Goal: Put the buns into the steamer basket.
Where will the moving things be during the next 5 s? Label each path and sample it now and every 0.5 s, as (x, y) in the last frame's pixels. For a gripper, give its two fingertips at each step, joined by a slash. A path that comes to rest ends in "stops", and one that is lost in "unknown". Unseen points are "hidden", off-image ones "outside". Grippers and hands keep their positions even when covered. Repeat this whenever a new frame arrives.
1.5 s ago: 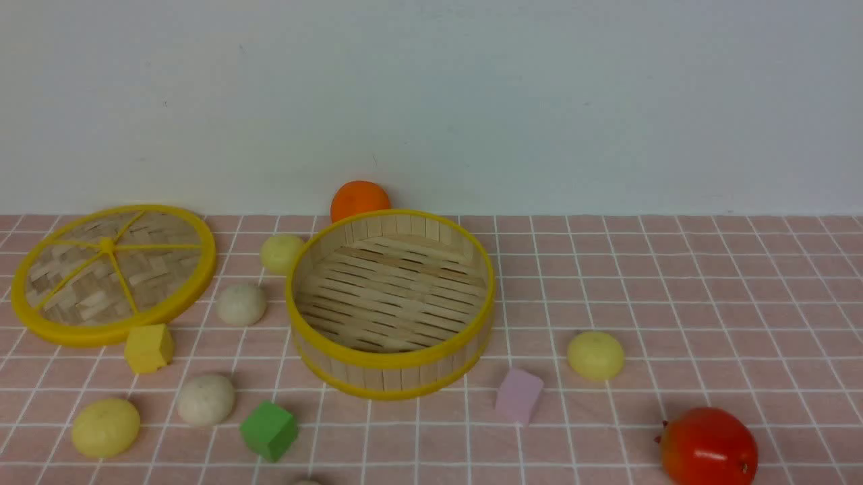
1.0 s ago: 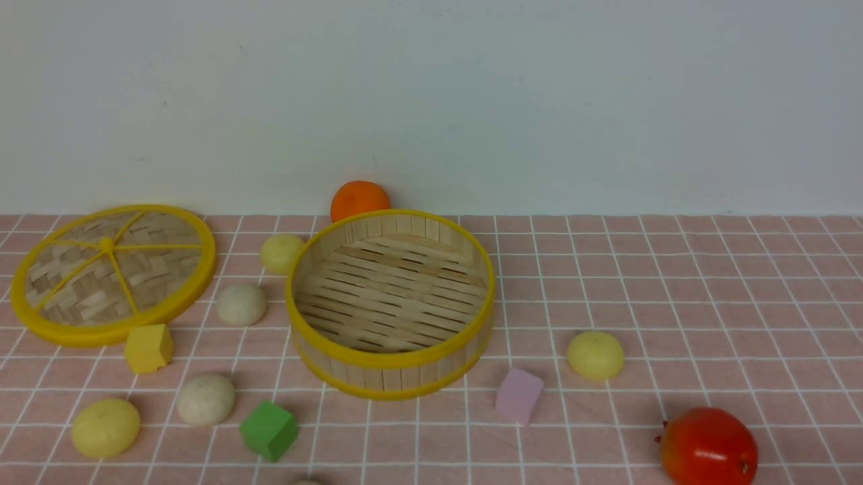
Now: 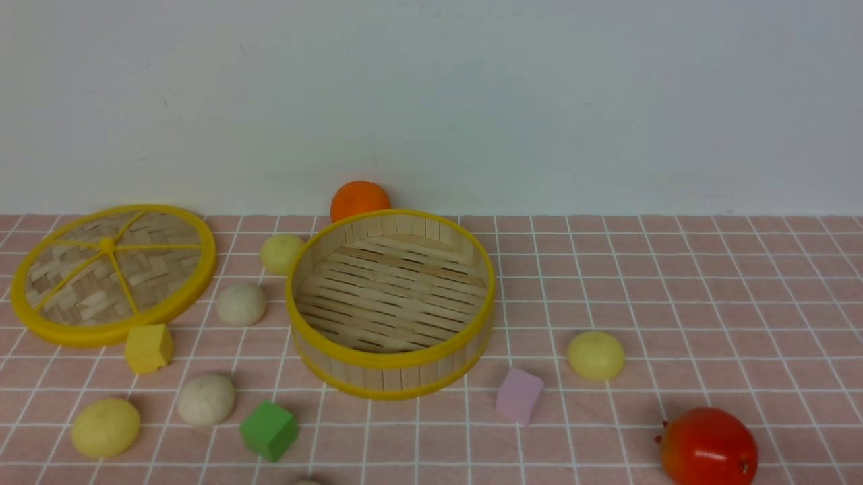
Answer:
yellow bun: (105, 427) (105, 427) (105, 427) (105, 427) (105, 427) (105, 427) (105, 427) (106, 428) (146, 389) (240, 288) (345, 304)
robot's left gripper: outside outside outside outside (66, 381)/(100, 365) (103, 375)/(133, 364) (90, 389)/(120, 376) (103, 416)/(131, 404) (112, 399)/(114, 399) (188, 278)/(189, 277) (354, 280)/(358, 279)

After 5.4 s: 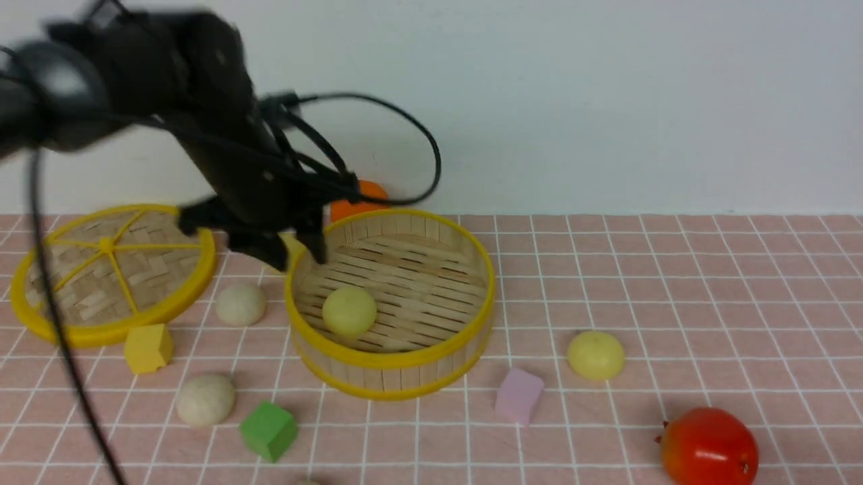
white bun: (307, 484) (307, 484) hidden hidden (415, 303) (418, 322) stops
white bun: (206, 400) hidden (206, 400) (206, 400) (206, 400) (206, 400) (206, 400) (207, 401) (207, 401) (227, 319) (339, 256)
robot's left gripper: (305, 258)/(339, 248) (280, 438)/(329, 434) outside outside (419, 269)/(422, 269) (422, 306)/(451, 307) (205, 273)/(244, 266) (197, 368)/(224, 357) (201, 388)/(228, 377) (216, 353)/(217, 352) (320, 181)/(321, 181)

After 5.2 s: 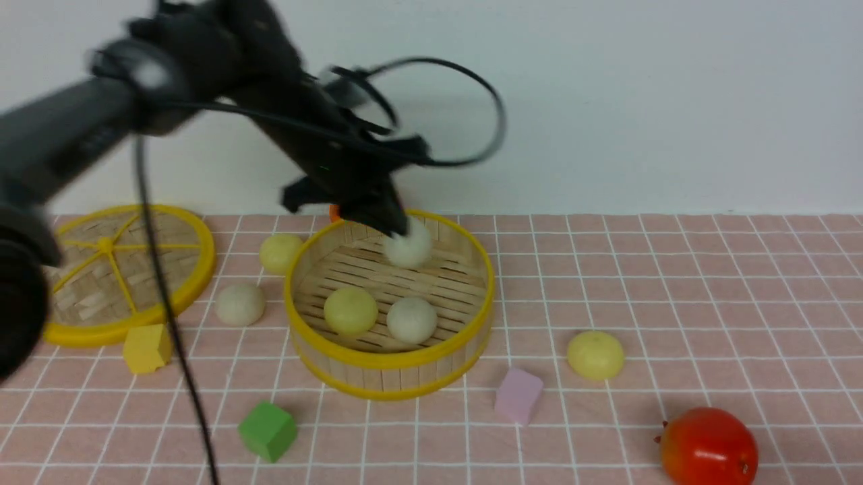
white bun: (407, 244) (459, 292) stops
yellow bun: (283, 255) (283, 255) (283, 255) (283, 255) (282, 257) (291, 258) (315, 260) (338, 262) (340, 264) (336, 265) (333, 267)
robot's left gripper: (411, 220)/(412, 219) (465, 275)/(472, 273) (266, 201)/(311, 193) (274, 239)/(297, 231) (278, 226)/(302, 217) (282, 241)/(302, 234) (280, 186)/(281, 186) (364, 240)/(365, 240) (344, 248)/(345, 248) (287, 200)/(323, 194) (232, 261)/(262, 250)

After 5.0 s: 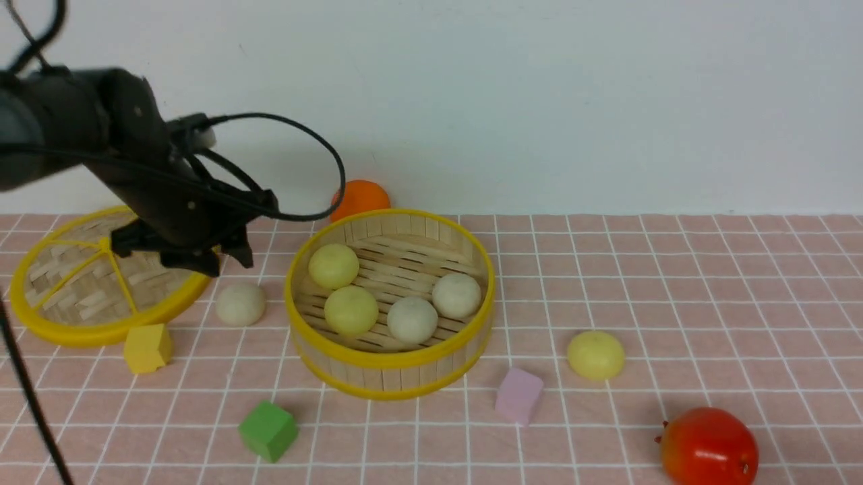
white bun: (240, 303) (285, 267) (333, 228) (381, 188) (389, 232) (406, 247) stops
robot's left gripper: (227, 261)/(259, 249) (241, 285)/(268, 276) (251, 282)/(254, 282) (376, 155)/(377, 155) (400, 226)/(404, 224) (276, 114)/(340, 101) outside outside outside outside outside

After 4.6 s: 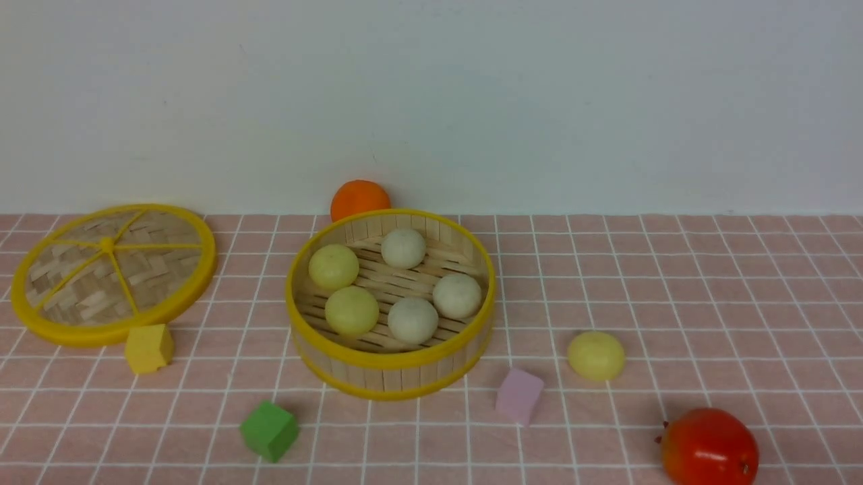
yellow bun: (595, 356) (595, 356) (595, 356) (595, 356) (595, 356) (595, 356) (592, 350) (586, 334) (554, 302) (444, 228) (444, 257)
robot's right gripper: outside outside outside outside outside (658, 290)/(680, 297) (566, 319)/(590, 320) (576, 353)/(599, 352) (563, 273)/(565, 273) (446, 222)/(447, 222) (439, 245)/(451, 246)

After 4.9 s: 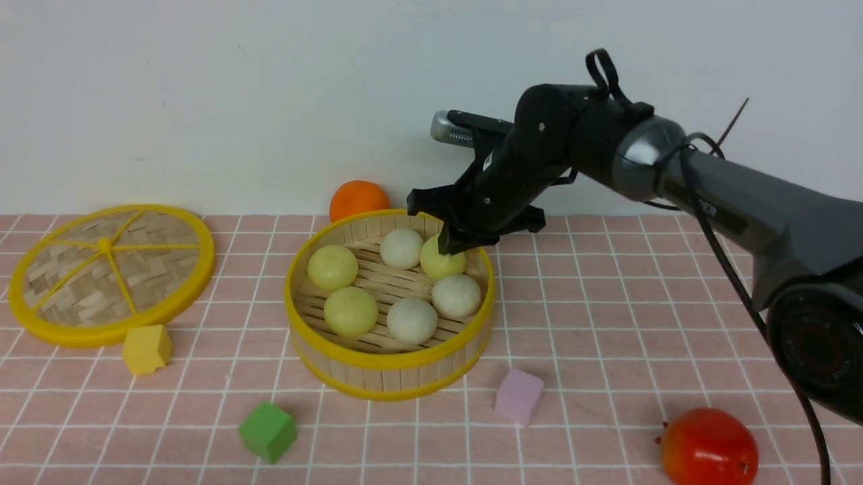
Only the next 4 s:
robot's right gripper: (441, 248)/(446, 248) (492, 137)/(528, 134) (676, 100)/(676, 100) (699, 133)/(699, 133) outside outside outside stops

